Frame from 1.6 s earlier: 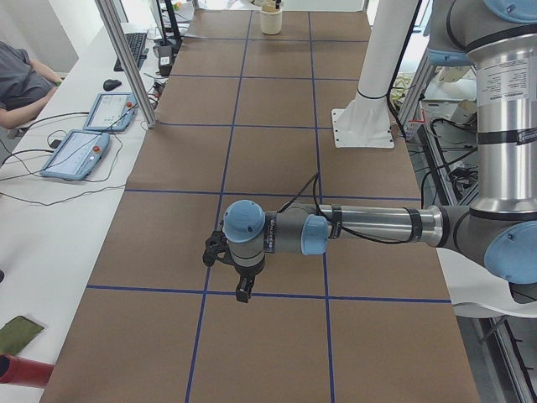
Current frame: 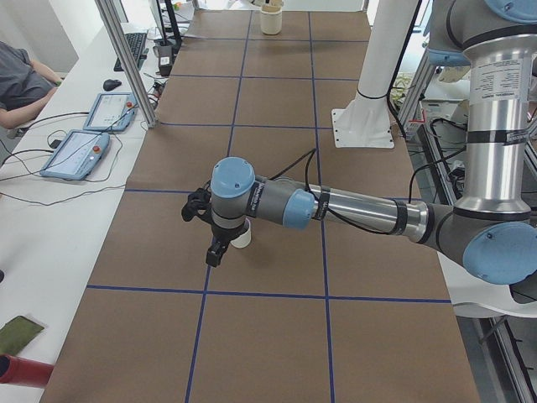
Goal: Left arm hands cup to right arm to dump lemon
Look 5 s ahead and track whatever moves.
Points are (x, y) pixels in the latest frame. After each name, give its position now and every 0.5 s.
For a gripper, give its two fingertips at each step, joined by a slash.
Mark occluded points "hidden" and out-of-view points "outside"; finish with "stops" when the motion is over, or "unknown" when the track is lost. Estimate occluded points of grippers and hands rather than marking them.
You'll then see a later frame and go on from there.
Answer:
white cup: (239, 232) (239, 232) (239, 232) (239, 232) (239, 232) (239, 232) (239, 232) (239, 216) (229, 181) (222, 146) (217, 110)
robot's left gripper: (217, 261)/(233, 236) (206, 249)/(224, 225) (213, 236)/(228, 212) (222, 234)/(231, 211) (227, 243)/(234, 221) (234, 243)/(238, 232) (236, 237)/(236, 236) (238, 222)/(238, 221) (231, 192)/(232, 191) (216, 147)/(216, 147) (216, 112)/(216, 111)
robot's right gripper: (268, 2)/outside (265, 3)/outside (261, 5)/outside (261, 18)/(257, 13) (261, 24)/(258, 18) (261, 24)/(258, 18) (262, 24)/(258, 18) (260, 23)/(256, 17) (250, 24)/(242, 19) (243, 38)/(232, 32) (239, 61)/(226, 51)

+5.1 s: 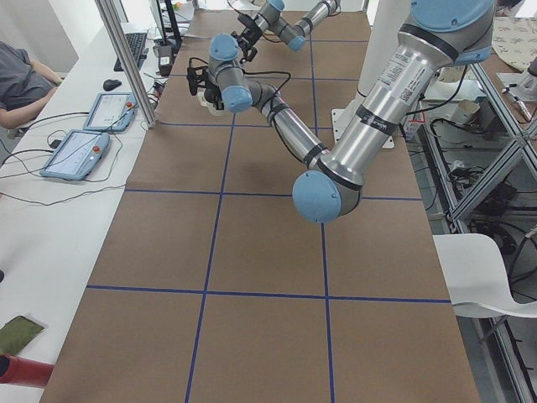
white cup: (216, 102) (217, 92) (218, 83) (220, 75) (224, 73) (228, 71) (232, 70) (233, 69) stops
robot's left gripper: (217, 105)/(216, 104) (217, 90)/(217, 90) (220, 82)/(219, 81) (227, 78)/(227, 77) (232, 76)/(232, 75) (236, 74)/(236, 73) (240, 73)/(240, 73) (242, 72)/(242, 72) stops
robot's right gripper: (239, 65)/(226, 54) (240, 73)/(229, 59) (239, 72)/(229, 57) (241, 73)/(231, 58) stops

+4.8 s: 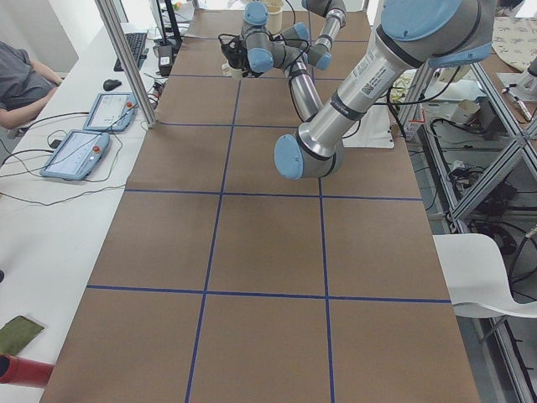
white cup: (236, 67) (237, 67) (238, 66) (238, 65) hidden hidden hidden hidden hidden (265, 10) (266, 8)
robot's left gripper: (244, 69)/(244, 69) (245, 69)/(244, 68) (247, 68)/(247, 67) (250, 68)/(247, 64) (256, 71)/(247, 54) (247, 87)/(240, 67) (235, 116)/(233, 96) (230, 134)/(233, 115) (227, 146)/(233, 127) stops
robot's right gripper: (243, 75)/(234, 58) (242, 75)/(234, 58) (242, 75)/(234, 58) (242, 75)/(234, 60) (243, 76)/(235, 61) (239, 70)/(233, 56) (236, 52)/(232, 39) (244, 32)/(241, 22) (255, 22)/(253, 16) (263, 15)/(261, 13) (265, 4)/(264, 7)

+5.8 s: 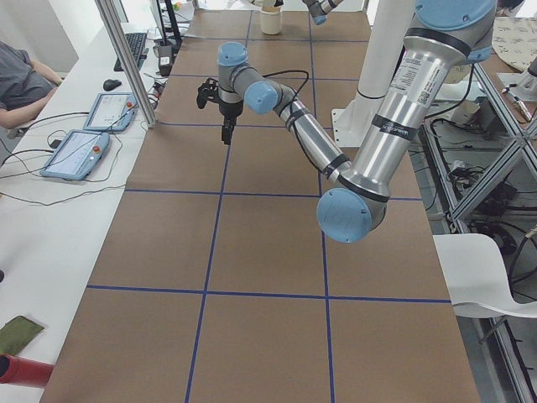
white cup: (268, 2) hidden hidden hidden hidden hidden hidden hidden (265, 1) (256, 3) (244, 7)
robot's right gripper: outside/(266, 1) outside outside outside outside outside outside outside outside/(266, 1) (261, 2)/(258, 2) (252, 7)/outside

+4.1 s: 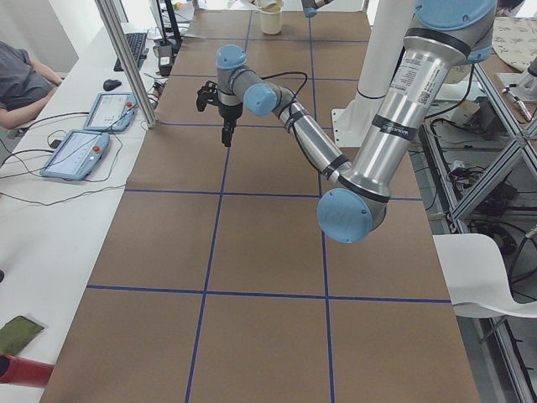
white cup: (265, 1) (253, 4) (241, 8) (231, 11) hidden hidden hidden (222, 75) (223, 78) stops
robot's left gripper: (228, 146)/(234, 127) (228, 147)/(233, 128) (227, 147)/(232, 129) (226, 144)/(231, 125) (230, 123)/(230, 104) (226, 112)/(223, 93) (227, 98)/(223, 79) (229, 91)/(223, 71) (230, 86)/(223, 68) (231, 85)/(226, 70) (233, 85)/(229, 73)
robot's right gripper: outside/(264, 2) (260, 4)/(256, 1) (249, 8)/outside (234, 22)/(225, 13) (226, 50)/(218, 40) (224, 68)/(216, 56) (225, 77)/(217, 63) (225, 83)/(218, 68) (227, 88)/(220, 73) stops

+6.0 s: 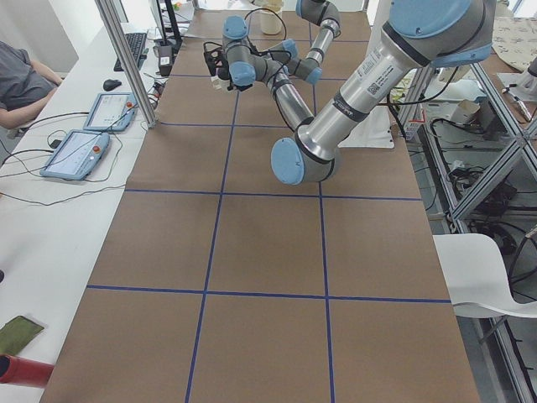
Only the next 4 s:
robot's right gripper: (228, 88)/(222, 73) (228, 88)/(222, 73) (228, 88)/(222, 73) (230, 88)/(223, 71) (234, 86)/(227, 69) (246, 86)/(239, 70) (259, 84)/(253, 68) (262, 79)/(256, 63) (257, 73)/(252, 58)

